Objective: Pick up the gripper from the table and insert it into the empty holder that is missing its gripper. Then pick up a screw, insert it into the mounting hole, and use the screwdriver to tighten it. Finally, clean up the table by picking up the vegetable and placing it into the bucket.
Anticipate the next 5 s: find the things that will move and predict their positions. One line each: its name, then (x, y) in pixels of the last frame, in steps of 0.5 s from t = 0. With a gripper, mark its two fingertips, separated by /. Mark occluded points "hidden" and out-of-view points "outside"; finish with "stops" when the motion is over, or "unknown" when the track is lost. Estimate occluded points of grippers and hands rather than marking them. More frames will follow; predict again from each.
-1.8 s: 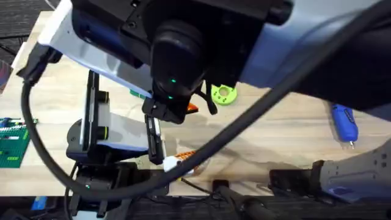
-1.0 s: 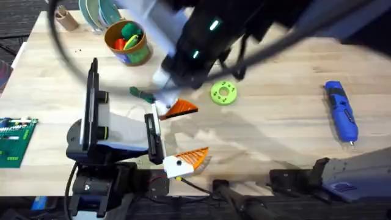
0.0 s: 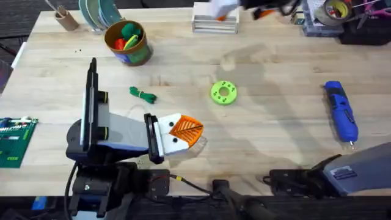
right gripper: (219, 20)/(254, 18) (289, 42)/(325, 49) (316, 54)/(351, 68) (325, 69)/(358, 77) (328, 85)/(359, 88) (326, 95)/(357, 97) (322, 100)/(355, 98) (319, 103)/(353, 99) (319, 103)/(352, 99) (321, 103)/(351, 99) (323, 101)/(347, 98)

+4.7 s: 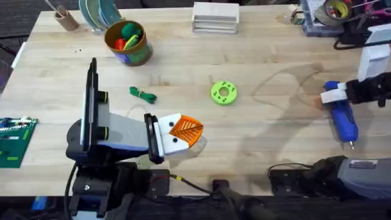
blue electric screwdriver: (341, 113) (343, 112) (342, 112) (339, 96) (336, 80) (340, 62) (364, 49) (363, 59) (312, 40) (255, 36) (203, 36)
right gripper: (321, 103)/(350, 99) (324, 100)/(345, 98) (326, 98)/(343, 96) (325, 82)/(343, 81) (324, 67)/(342, 65) (329, 45)/(349, 44) (354, 25)/(378, 23) (357, 30)/(382, 28) (312, 21)/(336, 10) (250, 15)/(272, 5) (193, 15)/(213, 3)

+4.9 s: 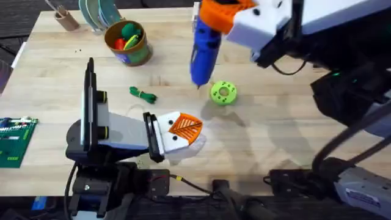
blue electric screwdriver: (209, 33) (179, 50) (162, 59) (162, 59) (161, 60) (159, 60) (159, 61) (159, 64) (163, 52) (202, 36) (245, 37)
right gripper: (200, 10)/(220, 0) (165, 38)/(183, 15) (148, 54)/(166, 31) (147, 56)/(164, 31) (145, 57)/(162, 31) (144, 57)/(161, 31) (144, 59)/(160, 33) (144, 62)/(160, 36) (148, 49)/(167, 21) (191, 33)/(206, 13) (229, 37)/(243, 17)

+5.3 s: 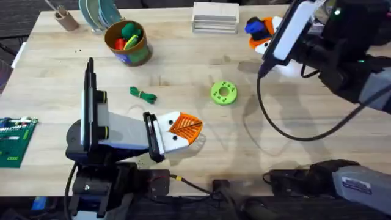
blue electric screwdriver: (270, 40) (258, 60) (256, 64) stops
left gripper: (202, 122)/(202, 124) (202, 122)/(202, 124) (202, 122)/(202, 124) (202, 122)/(202, 124) (201, 121)/(203, 125) (187, 109)/(200, 120) (170, 94)/(195, 113) (161, 85)/(158, 105) (153, 77)/(120, 98) (156, 89)/(134, 111) (155, 91)/(134, 112)
right gripper: (250, 43)/(265, 21) (241, 66)/(246, 47) (238, 73)/(242, 56) (237, 76)/(243, 47) (243, 48)/(260, 22) (244, 41)/(264, 25) (244, 40)/(265, 34) (244, 42)/(264, 37) stops

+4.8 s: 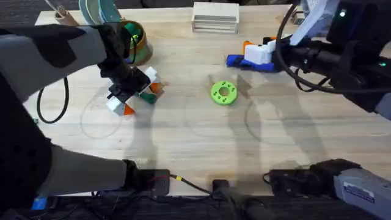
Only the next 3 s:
green toy bean bundle: (143, 95) (143, 95) (141, 96) (136, 85) (126, 46) (119, 28) (120, 39)
left gripper: (156, 92)/(135, 113) (153, 89)/(133, 111) (142, 94)/(138, 100) (137, 82)/(133, 88) (125, 42)/(121, 49) (119, 25)/(114, 30) (127, 22)/(107, 40)

